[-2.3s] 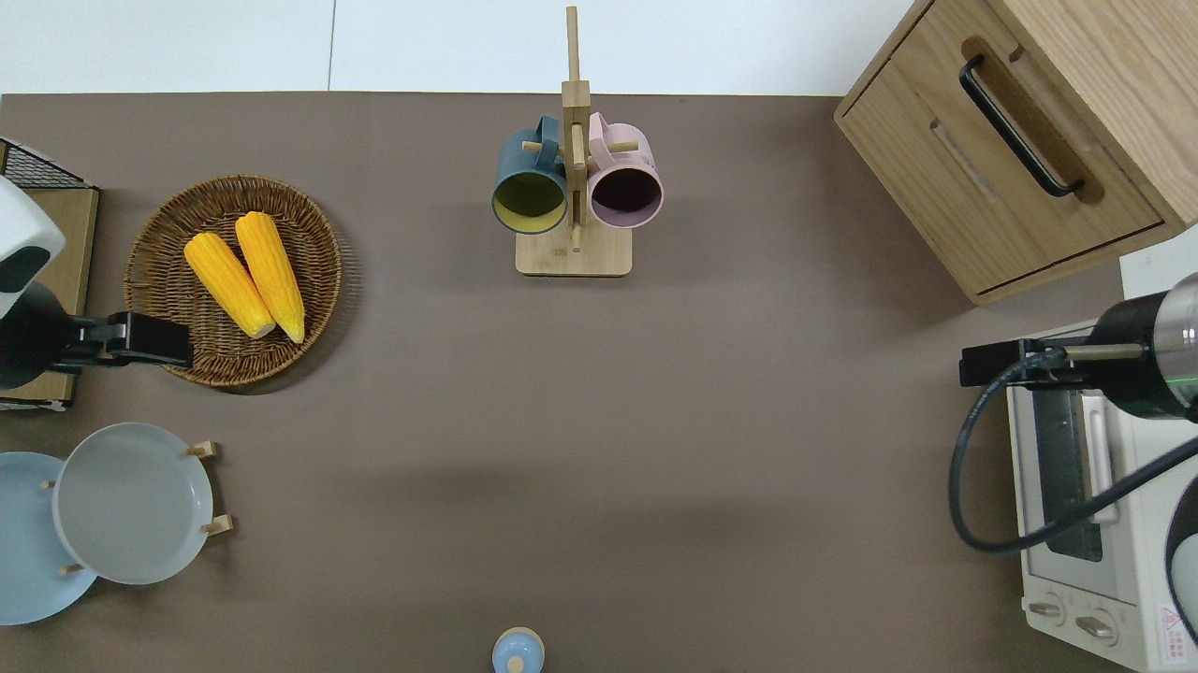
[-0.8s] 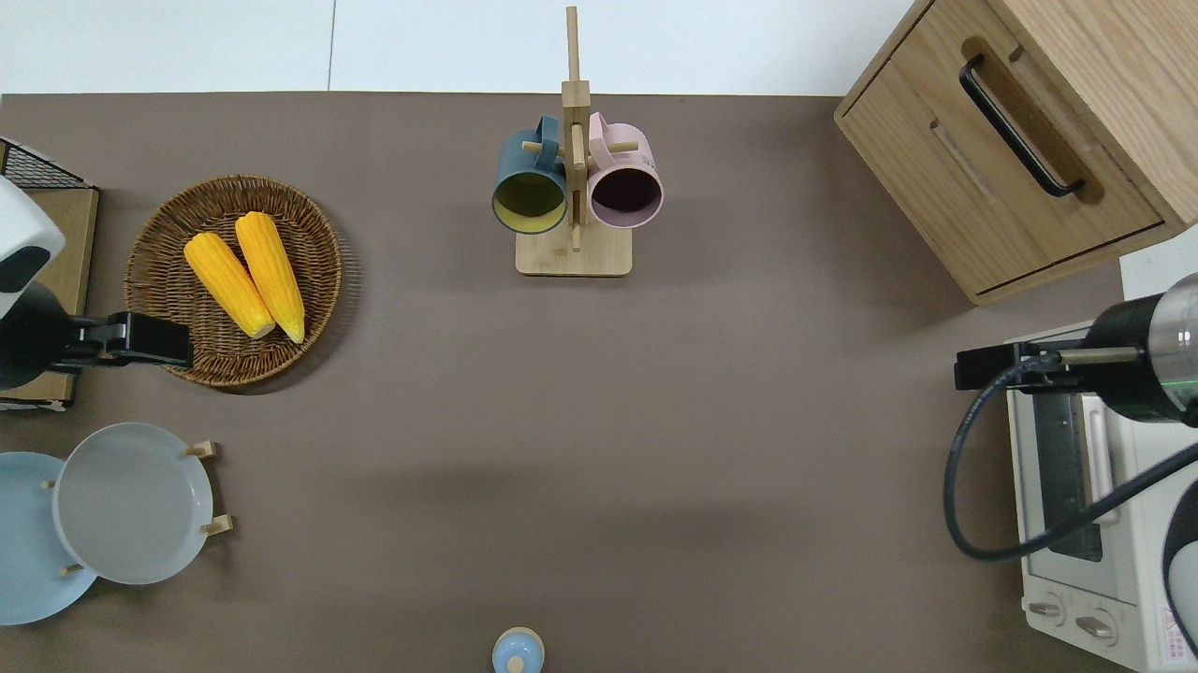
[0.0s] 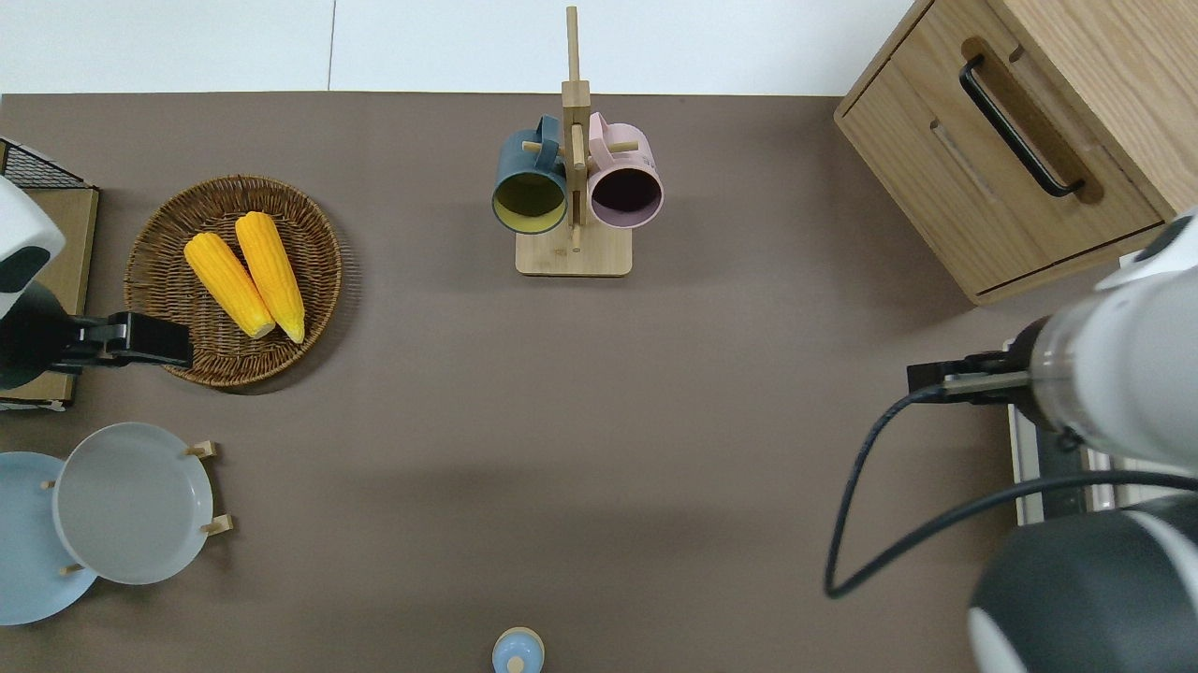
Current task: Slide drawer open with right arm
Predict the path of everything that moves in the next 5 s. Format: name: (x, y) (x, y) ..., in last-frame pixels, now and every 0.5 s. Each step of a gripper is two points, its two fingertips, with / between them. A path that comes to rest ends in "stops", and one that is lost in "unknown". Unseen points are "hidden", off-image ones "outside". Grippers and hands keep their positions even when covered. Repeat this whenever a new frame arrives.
robot's right gripper: (1060, 372)/(941, 380) (1003, 343)/(886, 359) (1017, 289)/(909, 311) (947, 270)/(867, 294) (946, 230)/(881, 264) (965, 194)/(908, 238) (992, 142)/(941, 197) (1040, 102)/(993, 161) (1023, 113)/(976, 161) (1047, 118)/(994, 158) (1046, 116)/(1006, 143)

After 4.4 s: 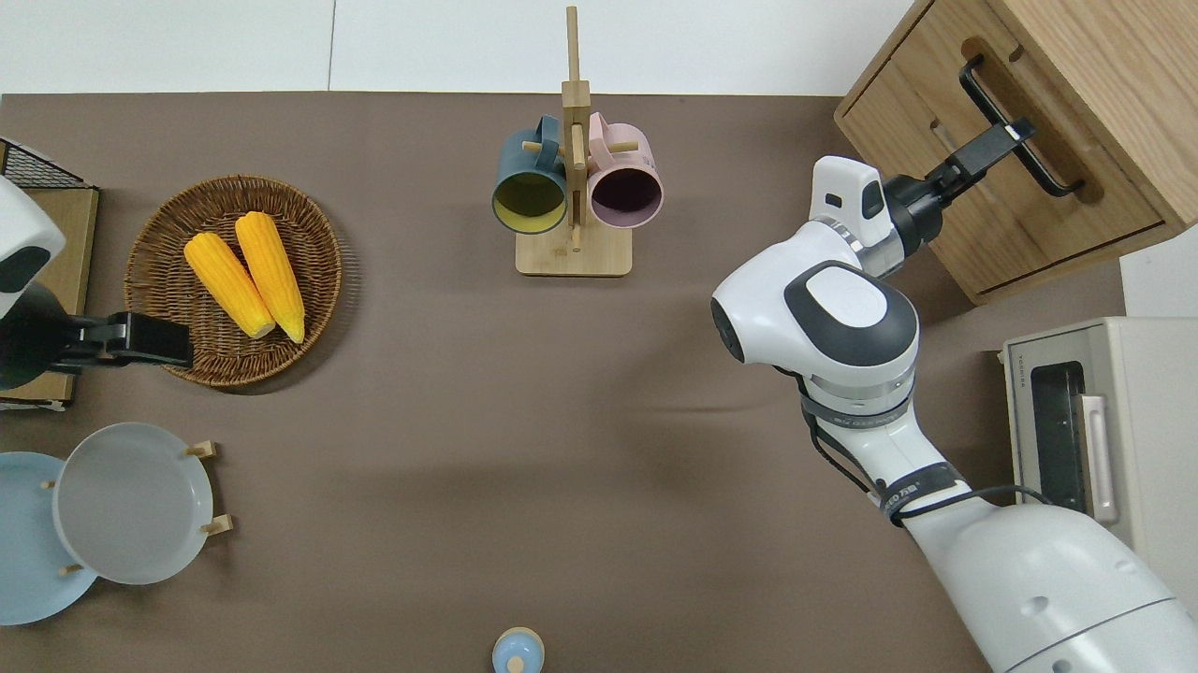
wooden drawer with black handle: (1129, 62) (1129, 62) (1129, 62) (1129, 62) (1114, 71) (1064, 100) (1042, 116) (1014, 137) (962, 178) (947, 190) (941, 195)
small green carton: hidden hidden hidden hidden hidden (1032, 156) (1009, 171) (981, 191) (928, 230) (913, 244) (907, 249)
robot's right gripper: (1043, 119)/(991, 160) (1047, 115)/(999, 148) (1037, 120)/(1026, 127) (1036, 120)/(1025, 127) (1015, 133)/(1005, 140) (962, 169)/(952, 175) (925, 196)/(915, 203) (878, 234)/(869, 240) (850, 259)/(842, 265) (831, 277)/(823, 282) (830, 285)/(820, 291)

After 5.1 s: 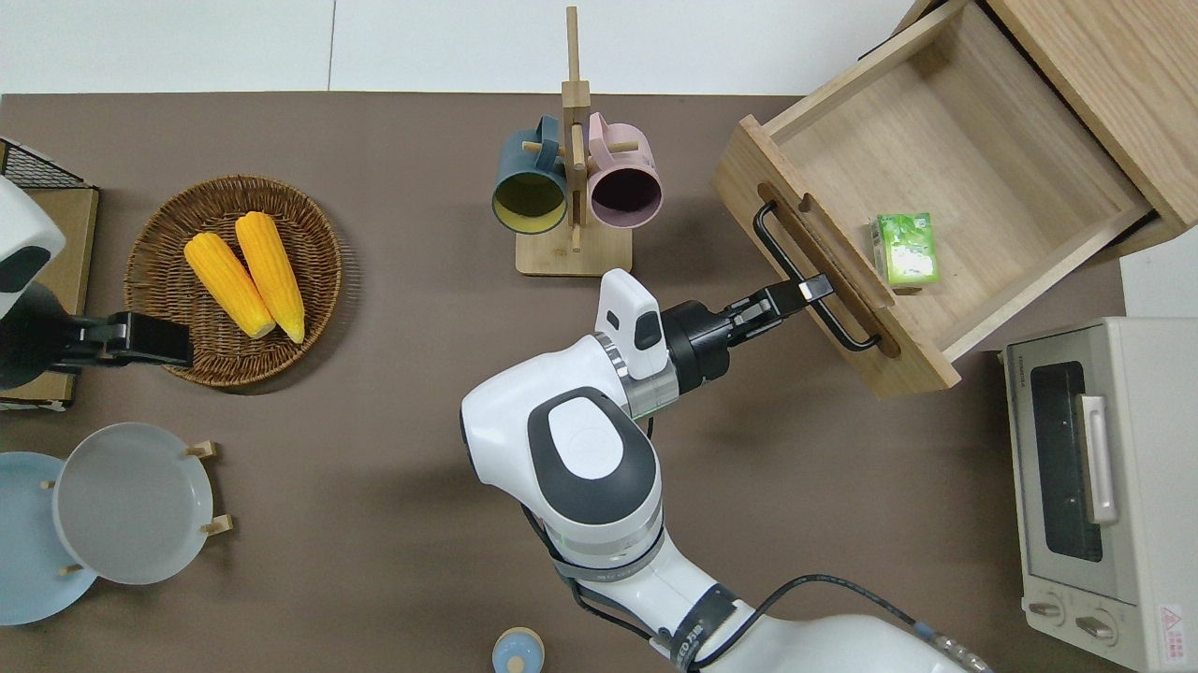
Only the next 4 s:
robot's right gripper: (828, 295)/(816, 302) (852, 295)/(807, 318) (852, 293)/(807, 318) (824, 311)/(766, 340) (817, 335)/(735, 363) (834, 340)/(738, 367) (906, 350)/(805, 378) (976, 366)/(875, 383) (1027, 370)/(927, 376)

